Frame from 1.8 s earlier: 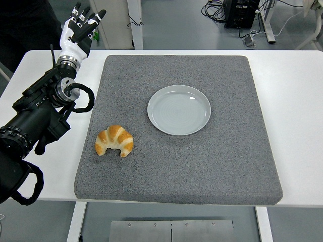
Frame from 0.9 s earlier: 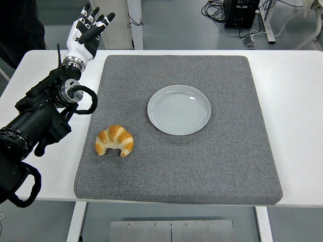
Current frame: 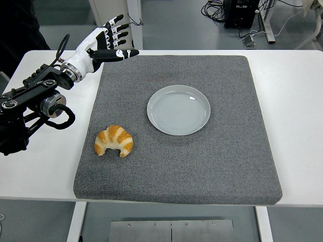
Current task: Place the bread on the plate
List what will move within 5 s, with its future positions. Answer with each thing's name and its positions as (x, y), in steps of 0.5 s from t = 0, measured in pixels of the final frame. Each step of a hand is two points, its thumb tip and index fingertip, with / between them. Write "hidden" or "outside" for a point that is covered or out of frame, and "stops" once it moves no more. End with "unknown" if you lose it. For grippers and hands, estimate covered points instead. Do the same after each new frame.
black and white robot hand: (138, 52)/(123, 16) (131, 81)/(128, 33) (126, 106)/(135, 55) (114, 129)/(130, 80) (107, 144)/(128, 99) (109, 154)/(131, 111) (112, 154)/(133, 111) (118, 152)/(135, 111) (121, 152)/(137, 120) (122, 150)/(138, 126) (122, 151)/(137, 128)

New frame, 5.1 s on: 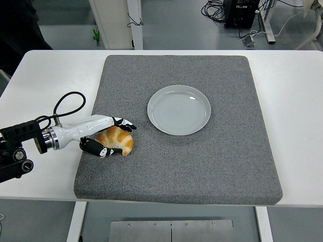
golden croissant: (114, 141) (113, 141) (112, 119) (110, 86) (113, 71) (132, 58) (156, 70) (163, 86) (172, 97) (177, 105) (180, 111)
black and white robot hand: (122, 151)/(136, 129) (119, 149)/(132, 135) (118, 127)/(130, 114) (116, 93)/(128, 80) (119, 79)/(132, 65) (140, 66)/(152, 52) (163, 77)/(176, 64) (169, 93)/(181, 81) (178, 104)/(189, 92) (182, 111)/(194, 100) (185, 117)/(196, 105)

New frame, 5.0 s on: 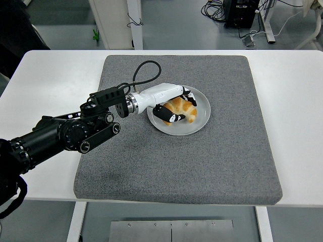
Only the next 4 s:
black and white robot hand: (185, 116)/(196, 105) (185, 119)/(197, 107) (184, 121)/(198, 95) (180, 107)/(191, 61) (162, 51)/(147, 6) (139, 35)/(113, 1) (131, 29)/(103, 6) (124, 29)/(95, 14) (121, 33)/(93, 21)

